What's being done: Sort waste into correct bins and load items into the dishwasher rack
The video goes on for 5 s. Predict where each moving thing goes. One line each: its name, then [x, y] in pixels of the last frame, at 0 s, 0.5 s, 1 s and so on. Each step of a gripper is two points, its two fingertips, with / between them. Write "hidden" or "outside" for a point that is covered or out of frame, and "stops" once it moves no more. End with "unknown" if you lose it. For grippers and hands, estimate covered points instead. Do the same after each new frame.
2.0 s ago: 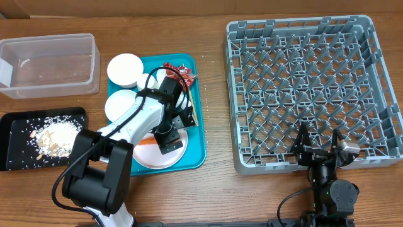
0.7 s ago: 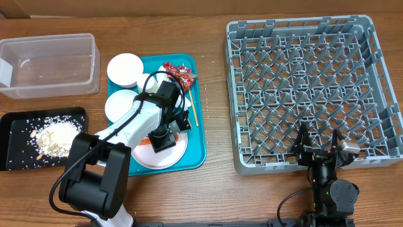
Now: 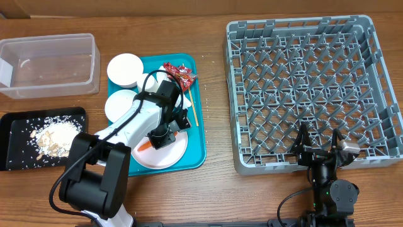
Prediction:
orange carrot: [157, 141] [160, 122] [115, 93] [61, 121] [46, 136] [49, 143] [49, 144] [49, 142] hidden hidden [49, 142]
robot's left gripper: [158, 137]/[161, 143] [158, 120]/[162, 126] [109, 91]/[117, 93] [34, 124]/[37, 116] [42, 142]/[42, 133] [43, 145]/[44, 128] [35, 117]/[37, 92] [80, 87]/[102, 68] [119, 99]/[148, 87] [86, 112]/[112, 91] [94, 112]/[120, 95]

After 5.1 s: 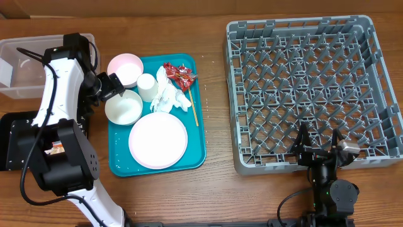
robot's left gripper: [95, 111]/[121, 95] [47, 116]/[67, 87] [35, 139]/[50, 106] [73, 118]/[90, 95] [140, 102]/[161, 83] [161, 97]/[175, 76] [158, 103]/[173, 82] [159, 102]/[171, 87] [165, 94]/[165, 94] [170, 96]/[170, 96] [164, 77]/[164, 77]

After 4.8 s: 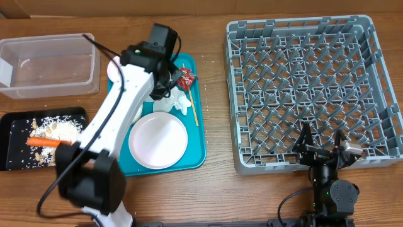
large crumpled white napkin: [172, 98] [171, 97] [171, 97] [171, 97] [171, 97] [171, 97] [171, 97] [171, 97] [171, 99] [173, 97] [165, 86]
robot's left gripper: [166, 84]/[167, 84] [139, 63]/[139, 62] [50, 53]/[54, 42] [62, 65]/[76, 38] [140, 87]/[166, 69] [166, 98]/[187, 79] [160, 96]/[179, 75] [163, 93]/[174, 80] [168, 95]/[168, 95] [177, 90]/[177, 90] [160, 65]/[160, 65]

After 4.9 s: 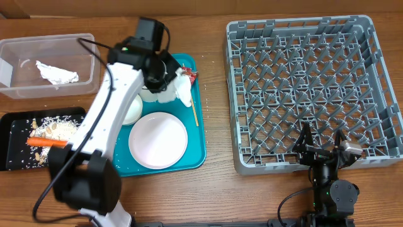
large crumpled white napkin: [173, 87] [132, 80] [91, 74] [63, 68] stops
red foil wrapper: [180, 76] [180, 76] [180, 76] [180, 76] [180, 76] [180, 76] [180, 76] [181, 76] [179, 59] hidden hidden
robot's left gripper: [170, 74]/[170, 74] [72, 40]/[72, 39] [44, 62]/[56, 33] [124, 33]/[142, 13] [187, 70]/[207, 47] [186, 84]/[193, 56] [183, 85]/[188, 63] [182, 77]/[183, 73] [182, 67]/[182, 67] [117, 17]/[117, 17] [52, 43]/[52, 41]

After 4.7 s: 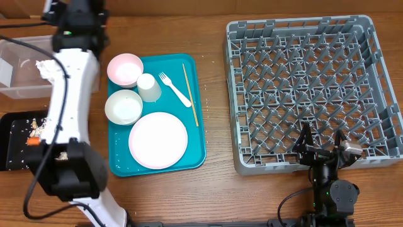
robot's left gripper: [85, 22]/[85, 22] [39, 64]/[46, 40] [72, 58]/[84, 31] [131, 77]/[159, 65] [81, 89]/[106, 65] [55, 112]/[69, 80] [46, 115]/[59, 82] [44, 113]/[55, 79] [34, 122]/[45, 88] stops
robot's right gripper: [307, 125]/[339, 131] [307, 125]/[339, 131] [307, 125]/[339, 131] [307, 125]/[339, 131] [307, 125]/[339, 131] [307, 125]/[339, 131] [285, 132]/[293, 129] [294, 135]/[302, 121] [285, 53]/[311, 47] [185, 61]/[217, 50] [177, 80]/[201, 69]

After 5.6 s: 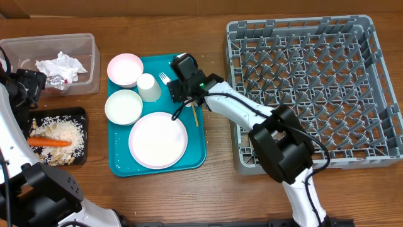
wooden chopstick: [190, 95] [190, 95] [190, 95] [195, 95] [195, 95] [195, 96] [194, 99] [194, 95] [211, 70] [248, 59] [240, 66]
robot's right gripper: [175, 90]/[193, 83] [176, 93]/[193, 86] [176, 90]/[194, 84] [183, 86]/[199, 82] [186, 86]/[197, 83] [190, 87]/[198, 84] [188, 90]/[191, 89] [191, 90]/[191, 90] [221, 50]/[221, 50] [243, 53]/[244, 53] [231, 56]/[246, 55]

